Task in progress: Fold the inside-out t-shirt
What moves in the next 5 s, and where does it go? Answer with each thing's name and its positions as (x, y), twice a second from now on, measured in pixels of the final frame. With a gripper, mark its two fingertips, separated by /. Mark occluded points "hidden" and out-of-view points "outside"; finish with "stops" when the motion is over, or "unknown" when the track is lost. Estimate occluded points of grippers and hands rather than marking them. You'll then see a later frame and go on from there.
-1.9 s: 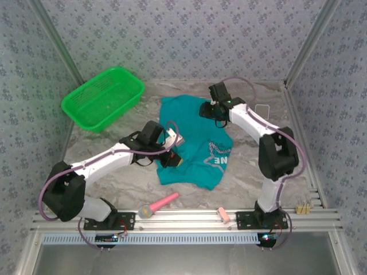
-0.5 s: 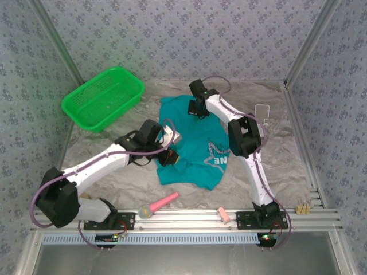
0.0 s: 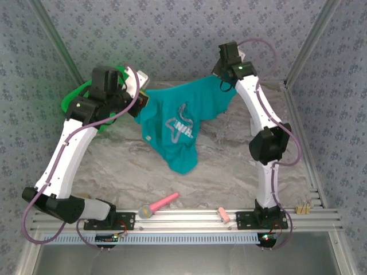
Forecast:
teal t-shirt: (181, 119) (183, 111) (210, 123) (191, 71) (187, 91) (184, 110) (182, 119) (182, 123) (183, 132) (183, 134) (182, 139)
robot's left gripper: (146, 98)/(146, 98) (143, 86)/(143, 86) (154, 79)/(154, 79) (142, 29)/(142, 29) (150, 93)/(150, 93) (156, 144)/(162, 151) (154, 135)/(163, 136) (169, 155)/(177, 158) (152, 152)/(161, 151) (145, 124)/(153, 122) (142, 115)/(150, 113)
robot's right gripper: (223, 72)/(223, 72) (246, 75)/(246, 76) (257, 63)/(258, 64) (240, 23)/(240, 23) (234, 74)/(234, 74) (222, 140)/(228, 142) (224, 128)/(227, 130) (232, 161)/(233, 161) (232, 139)/(238, 141) (233, 148)/(234, 149) (233, 170)/(236, 172)

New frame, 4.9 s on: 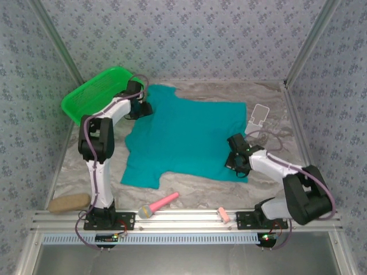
white phone stand: (257, 120) (258, 121) (258, 121) (258, 121) (259, 121) (259, 120) (265, 122) (271, 123) (276, 124) (279, 125) (279, 125)
robot's left gripper: (141, 115)/(149, 113) (135, 118)/(143, 116) (130, 125)/(138, 123) (146, 129)/(154, 127) (150, 138)/(158, 137) (153, 136)/(161, 135) (154, 136)/(162, 135) (156, 136)/(164, 134) (155, 140)/(163, 138) (138, 157)/(146, 152) (123, 186)/(129, 182)
robot's right gripper: (234, 166)/(234, 166) (243, 147)/(247, 149) (238, 137)/(239, 138) (245, 130)/(251, 132) (245, 121)/(256, 123) (249, 117)/(268, 122) (257, 114)/(272, 118) (262, 115)/(274, 117) (275, 118)/(288, 121) (268, 113)/(285, 116) (219, 143)/(230, 130)

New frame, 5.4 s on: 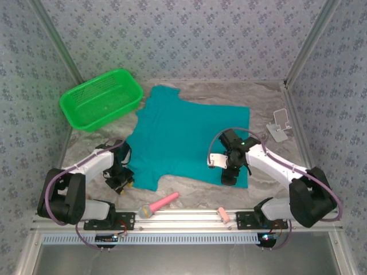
teal t-shirt: (183, 141) (183, 141) (185, 143) (186, 145) (183, 146) stops
robot's left gripper: (123, 192)/(129, 187) (128, 187)/(128, 187) (121, 182)/(121, 182) (116, 188)/(124, 178) (119, 185)/(119, 185) (105, 181)/(105, 181) (118, 147)/(118, 147) (133, 132)/(141, 123) (115, 156)/(120, 151) (118, 157)/(118, 157) (115, 160)/(115, 160)
robot's right gripper: (224, 181)/(226, 164) (233, 190)/(233, 175) (235, 185)/(235, 184) (235, 185)/(235, 185) (232, 183)/(232, 183) (224, 189)/(224, 189) (230, 174)/(230, 174) (232, 156)/(236, 149) (166, 159)/(168, 148) (146, 153)/(149, 144) (154, 143)/(154, 142)

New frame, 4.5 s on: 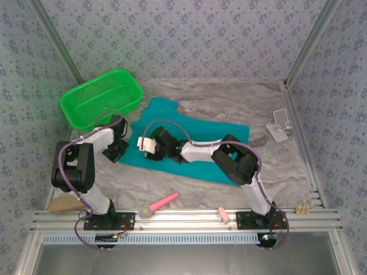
robot's left gripper: (118, 157)/(118, 157) (114, 160)/(114, 160) (114, 168)/(114, 168) (112, 175)/(112, 175) (111, 179)/(111, 179) (126, 155)/(132, 152) (133, 162)/(138, 160) (126, 151)/(146, 146) (135, 112)/(153, 111) (137, 116)/(154, 116) (141, 115)/(156, 112)
robot's right gripper: (146, 153)/(148, 144) (155, 142)/(155, 142) (161, 136)/(165, 131) (149, 139)/(151, 135) (170, 133)/(173, 131) (212, 148)/(220, 149) (236, 173)/(242, 176) (241, 141)/(255, 145) (242, 115)/(254, 114) (243, 129)/(253, 126) (238, 127)/(246, 125)

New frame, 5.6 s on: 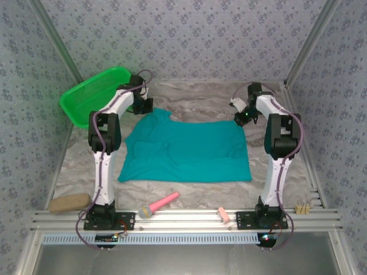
teal t-shirt: (184, 150) (182, 142) (183, 148) (183, 155) stops
robot's left gripper: (151, 112)/(151, 112) (146, 98)/(146, 98) (139, 119)/(139, 119) (115, 139)/(136, 137) (117, 143)/(134, 137) (116, 142)/(131, 133) (118, 146)/(132, 138) (116, 148)/(130, 140) (116, 149)/(131, 141) (115, 146)/(132, 138) (126, 157)/(144, 153)
robot's right gripper: (237, 123)/(237, 123) (238, 121)/(238, 121) (240, 133)/(241, 131) (240, 140)/(243, 132) (185, 151)/(183, 141) (148, 143)/(147, 130) (148, 141)/(148, 136) (152, 149)/(152, 148) (166, 174)/(165, 173) (176, 147)/(179, 138) (239, 143)/(248, 145)

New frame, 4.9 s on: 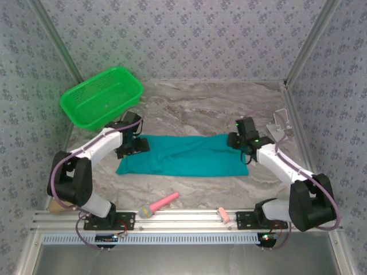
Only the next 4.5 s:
teal t-shirt: (184, 155) (184, 155) (185, 154) (185, 154) (185, 154) (187, 144) (186, 142) (182, 141) (191, 140) (199, 139)
robot's left gripper: (127, 155)/(144, 150) (125, 159)/(143, 155) (123, 163)/(141, 157) (124, 161)/(142, 155) (127, 151)/(146, 148) (131, 167)/(150, 165) (147, 159)/(167, 163) (151, 169)/(169, 173) (194, 167)/(210, 169) (206, 155)/(220, 161)
robot's right gripper: (231, 139)/(239, 141) (237, 150)/(242, 152) (245, 144)/(245, 144) (245, 144)/(252, 146) (230, 156)/(236, 157) (227, 129)/(231, 131) (218, 118)/(229, 122) (204, 116)/(213, 120) (190, 101)/(198, 104) (192, 103)/(200, 104)

